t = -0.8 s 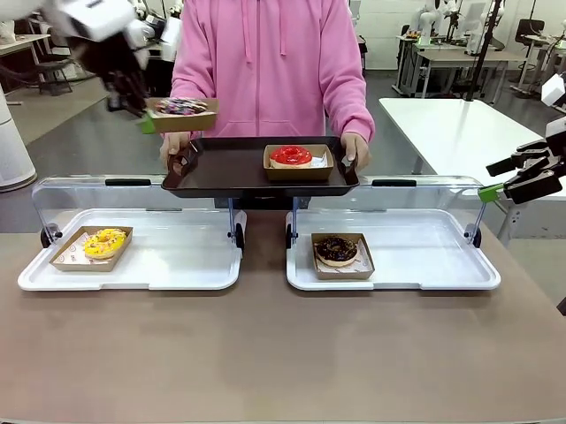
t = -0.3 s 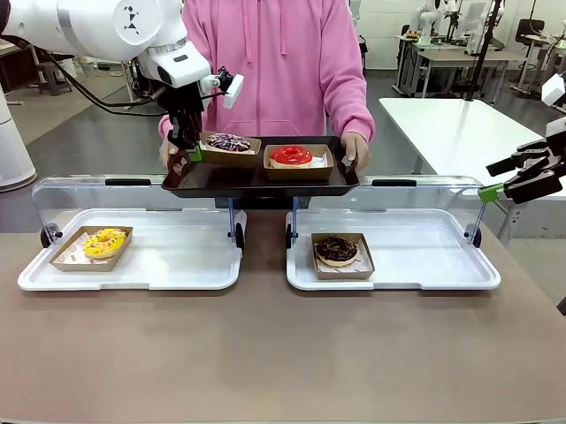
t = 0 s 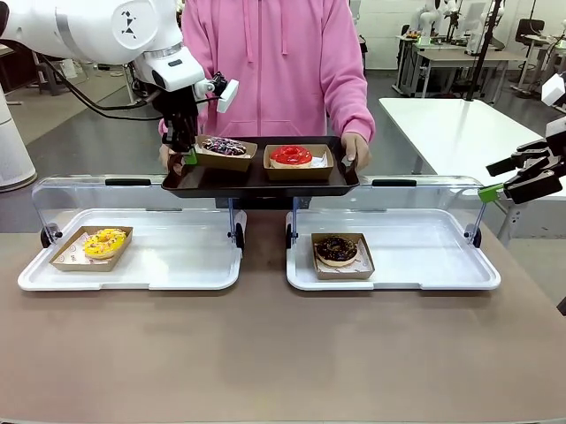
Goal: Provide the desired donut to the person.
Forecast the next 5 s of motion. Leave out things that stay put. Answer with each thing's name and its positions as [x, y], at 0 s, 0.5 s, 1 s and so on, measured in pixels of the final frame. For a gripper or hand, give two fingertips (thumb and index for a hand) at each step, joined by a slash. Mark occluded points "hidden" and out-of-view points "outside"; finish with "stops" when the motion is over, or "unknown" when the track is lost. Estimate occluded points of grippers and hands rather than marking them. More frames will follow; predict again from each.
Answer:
boxed chocolate donut with pastel sprinkles: [224, 153] [224, 159] [224, 162] [223, 160] [234, 154] [263, 146] [328, 136] [420, 140] [470, 156] [485, 163] [486, 164]
boxed red glazed donut: [298, 162] [298, 162] [298, 161] [298, 159] [302, 151] [320, 139] [358, 124] [414, 124] [452, 140] [465, 147] [465, 148]
black serving tray: [261, 167] [261, 167] [261, 166] [261, 163] [269, 157] [294, 147] [344, 135] [419, 137] [460, 152] [470, 159] [471, 160]
hand on the left: [172, 155]/[170, 169] [173, 155]/[170, 169] [174, 154]/[171, 168] [175, 151]/[173, 164] [189, 146]/[188, 160] [223, 142]/[225, 157] [298, 135]/[303, 152] [414, 149]/[413, 161] [473, 166]/[473, 177] [489, 167]/[491, 181] [485, 166]/[490, 181]
hand on the right: [350, 159]/[358, 169] [351, 159]/[359, 169] [351, 158]/[359, 168] [350, 153]/[357, 167] [350, 145]/[356, 158] [357, 130]/[362, 138] [375, 113]/[381, 117] [406, 110]/[405, 116] [427, 126]/[423, 134] [437, 136]/[433, 144] [437, 126]/[441, 122]
robot's left gripper: [193, 162]/[193, 161] [193, 170]/[198, 160] [189, 175]/[198, 159] [184, 175]/[196, 154] [184, 177]/[197, 157] [184, 175]/[197, 156] [184, 175]/[197, 156] [170, 173]/[182, 154] [87, 184]/[103, 165] [48, 232]/[57, 208] [28, 231]/[29, 209]

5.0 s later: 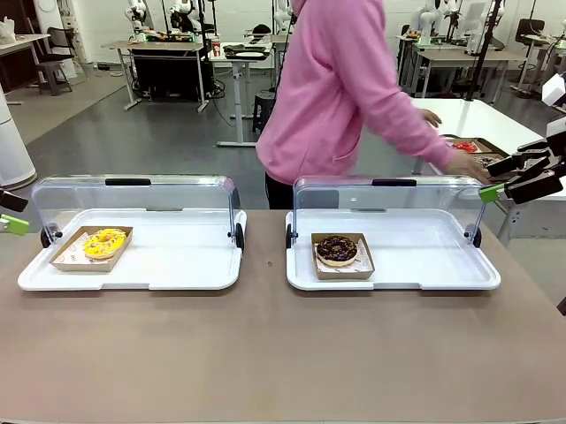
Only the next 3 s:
hand on the left: [485, 166]/[490, 181] [334, 200]/[328, 212] [333, 199]/[327, 212] [343, 198]/[338, 212] [351, 198]/[345, 212] [348, 199]/[343, 213] [346, 201]/[341, 214]
hand on the right: [437, 126]/[441, 122] outside [363, 164]/[368, 168] outside outside outside outside
robot's left gripper: [28, 231]/[29, 209] [22, 229]/[20, 208] [18, 213]/[13, 191] [23, 203]/[16, 183] stops

